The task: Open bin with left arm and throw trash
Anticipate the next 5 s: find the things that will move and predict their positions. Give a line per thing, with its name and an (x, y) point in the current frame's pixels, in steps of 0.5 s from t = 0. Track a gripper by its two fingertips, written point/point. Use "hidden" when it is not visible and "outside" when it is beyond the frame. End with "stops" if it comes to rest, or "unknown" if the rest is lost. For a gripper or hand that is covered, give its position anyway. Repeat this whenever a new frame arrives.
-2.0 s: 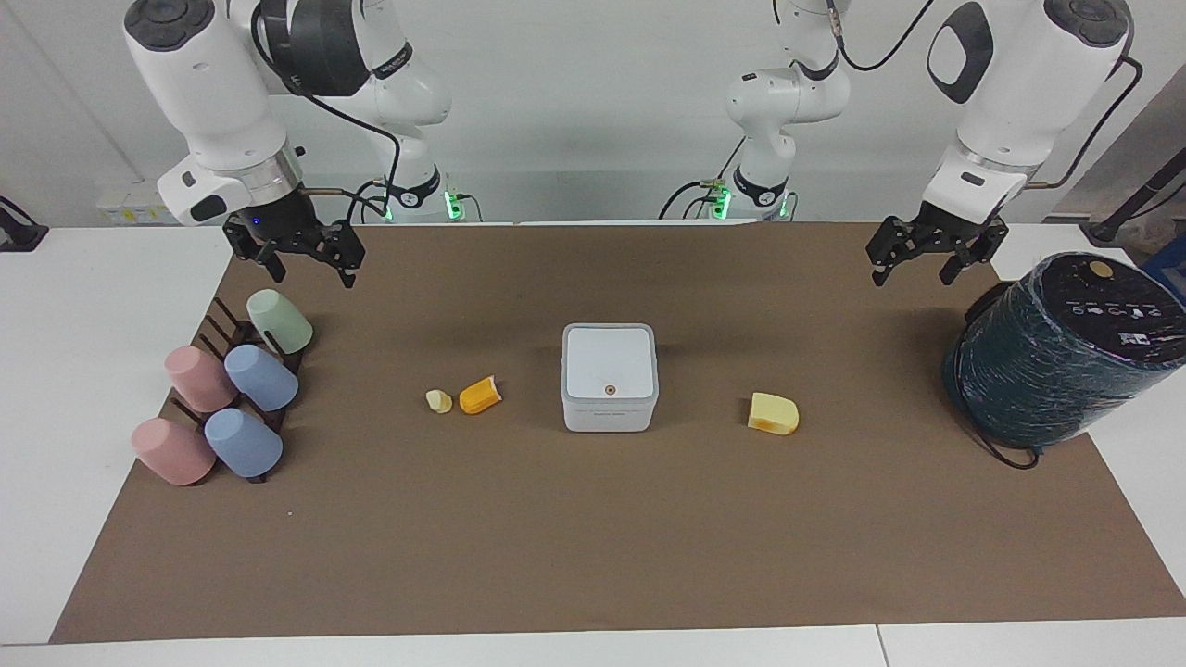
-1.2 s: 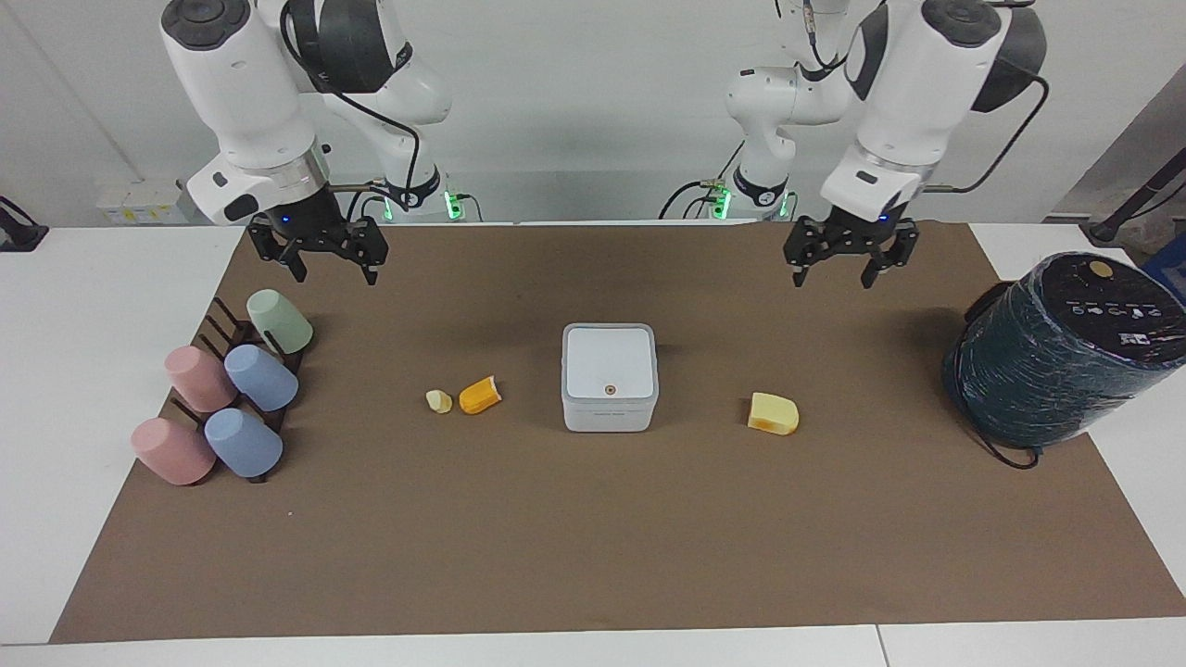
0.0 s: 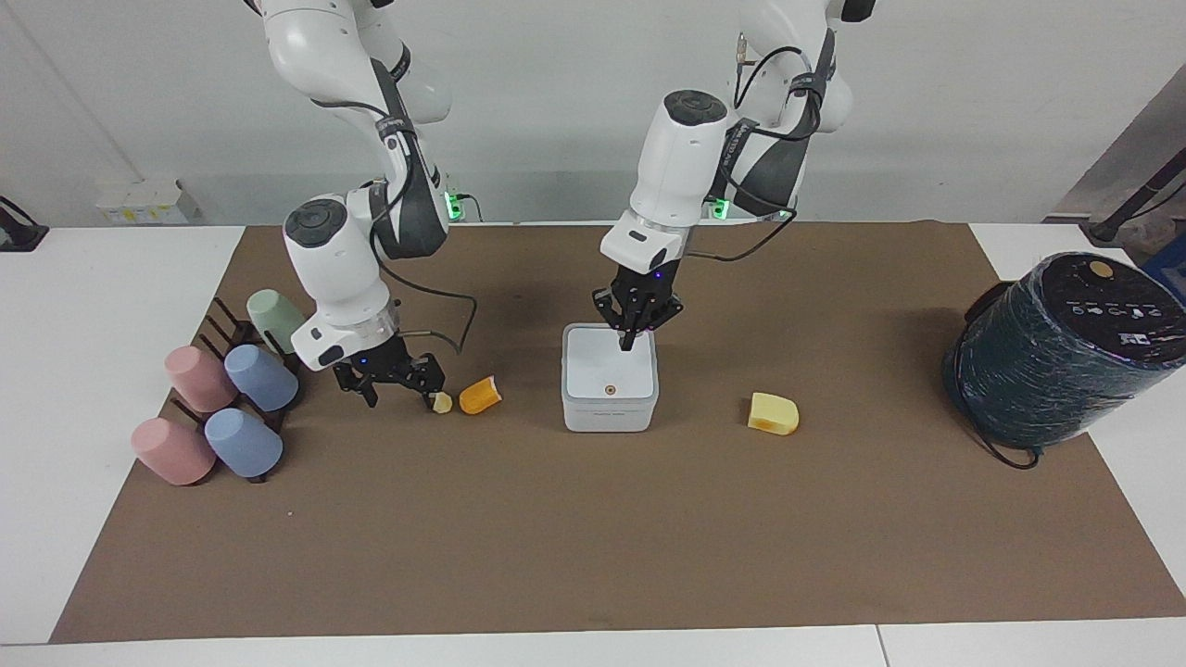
small pale yellow scrap: (439, 400) (439, 400) (440, 400) (438, 401) (434, 404) (545, 374) (592, 376) stops
yellow food wedge: (773, 413) (773, 413) (773, 413) (773, 413) (773, 413) (773, 413) (773, 413) (768, 417) (751, 409) (677, 375) (617, 367)
robot's left gripper: (624, 349)/(625, 349) (604, 387)/(605, 387) (609, 378)/(610, 378) (699, 369)/(703, 368) (741, 400)/(778, 397) (737, 400)/(787, 400) (734, 410)/(782, 411) (759, 416)/(769, 416) (751, 404)/(758, 404) (667, 367)/(674, 367) (607, 362)/(613, 362)
robot's right gripper: (376, 404)/(430, 405) (395, 401)/(437, 402) (417, 400)/(439, 401) (427, 404)/(428, 404) (421, 404)/(422, 404) (536, 371)/(537, 371) (591, 353)/(601, 353) (561, 361)/(595, 365) (485, 387)/(537, 395) (447, 390)/(495, 401) (458, 390)/(499, 399)

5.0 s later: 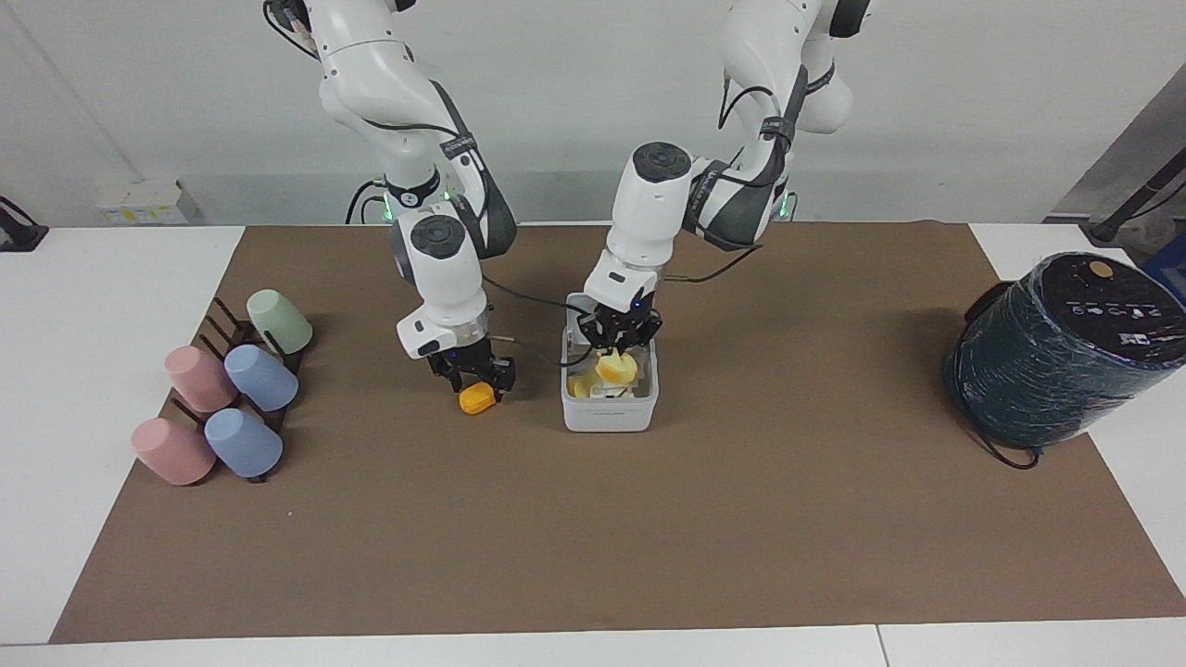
orange food piece: (478, 396) (471, 402) (467, 406) (513, 388) (587, 366) (589, 384) stops
robot's left gripper: (608, 362)/(614, 362) (589, 369)/(613, 366) (622, 360)/(661, 351) (750, 355)/(792, 348) (868, 332)/(929, 327) (877, 305)/(940, 300) stops
robot's right gripper: (458, 390)/(499, 399) (469, 395)/(488, 399) (466, 398)/(486, 403) (510, 382)/(532, 387) (587, 359)/(608, 364) (567, 346)/(617, 361) (485, 358)/(540, 371) (389, 315)/(451, 324) (316, 308)/(381, 314) (299, 285)/(362, 294) (295, 278)/(357, 288)

